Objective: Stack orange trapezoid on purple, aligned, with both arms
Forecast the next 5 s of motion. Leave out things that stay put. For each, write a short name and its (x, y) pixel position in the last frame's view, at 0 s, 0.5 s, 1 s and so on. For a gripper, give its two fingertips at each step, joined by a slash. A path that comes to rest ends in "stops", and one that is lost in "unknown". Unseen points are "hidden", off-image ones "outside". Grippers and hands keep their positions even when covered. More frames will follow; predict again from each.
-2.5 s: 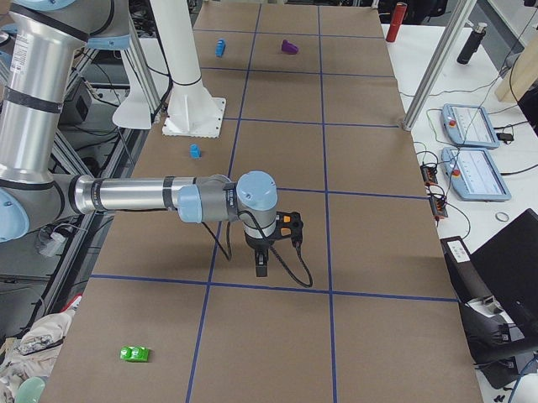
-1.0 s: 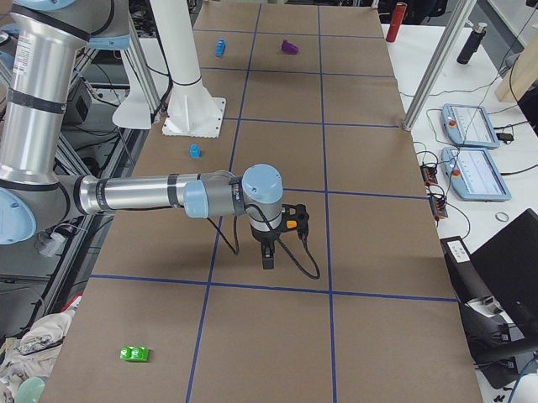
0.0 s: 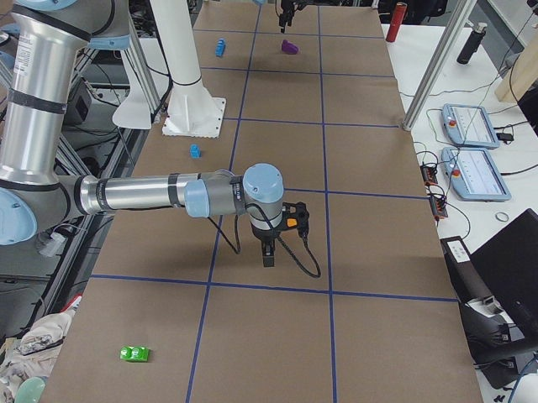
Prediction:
purple trapezoid block: (289, 48) (289, 48) (291, 49) (292, 50) (290, 67) (288, 84) (287, 101) (288, 115) (288, 121) stops
robot's left gripper: (286, 26)/(280, 32) (284, 39)/(278, 45) (283, 44)/(278, 49) (284, 48)/(282, 50) (288, 58)/(286, 60) (282, 82)/(280, 84) (276, 106)/(274, 110) (278, 117)/(275, 121) (280, 119)/(275, 125) (284, 113)/(276, 124) (288, 90)/(281, 100)
robot's right gripper: (268, 233)/(270, 261) (268, 234)/(269, 262) (268, 234)/(269, 262) (268, 234)/(269, 262) (268, 233)/(270, 261) (269, 233)/(270, 261) (268, 233)/(270, 261) (268, 233)/(270, 261) (268, 234)/(270, 262) (269, 234)/(270, 262) (274, 223)/(274, 251)

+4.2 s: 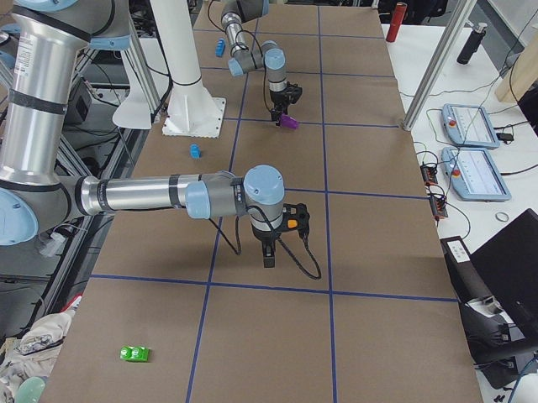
orange trapezoid block: (288, 222) (288, 222) (288, 222) (288, 222) (288, 222) (288, 222) (288, 222) (289, 217) (292, 194) (296, 172) (297, 150)
robot's left gripper: (281, 117)/(275, 126) (288, 107)/(281, 117) (287, 71)/(279, 81) (295, 32)/(285, 38) (297, 18)/(287, 23) (297, 18)/(287, 22) (297, 18)/(287, 23) (297, 19)/(286, 23) (296, 18)/(286, 22) (297, 2)/(290, 8) outside
robot's right gripper: (268, 234)/(270, 262) (270, 231)/(271, 259) (277, 216)/(276, 242) (277, 209)/(278, 233) (274, 212)/(279, 233) (278, 209)/(283, 229) (278, 214)/(281, 229) (281, 216)/(283, 223) (287, 203)/(288, 211) (295, 174)/(293, 181) (293, 144)/(290, 150)

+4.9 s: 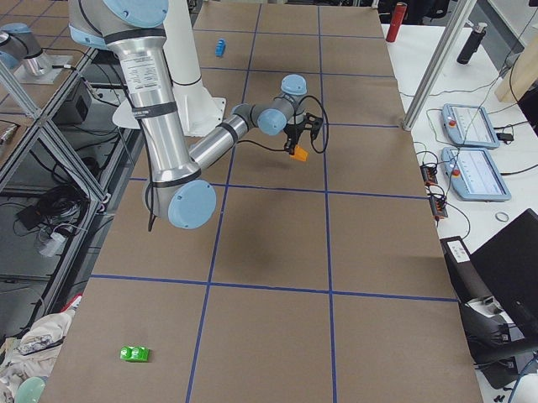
orange trapezoid block: (298, 154) (293, 135) (288, 116) stops
robot's right gripper: (294, 150)/(292, 156) (286, 122)/(283, 127) (285, 109)/(282, 113) stops

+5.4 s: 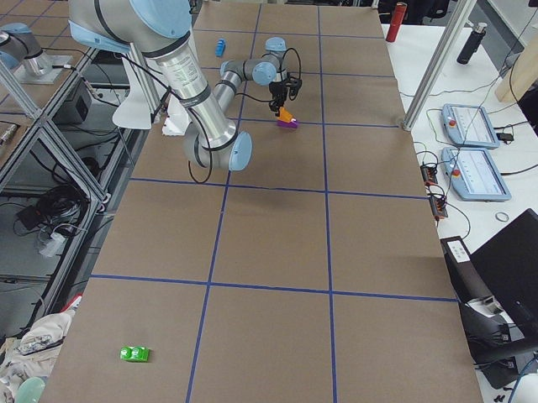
robot's right gripper: (281, 112)/(278, 116) (284, 107)/(276, 117) (294, 103)/(286, 115) (303, 118)/(299, 132) (313, 157)/(314, 175) (309, 201)/(314, 225) (284, 245)/(292, 274) (268, 258)/(272, 289) (275, 255)/(278, 285) stops

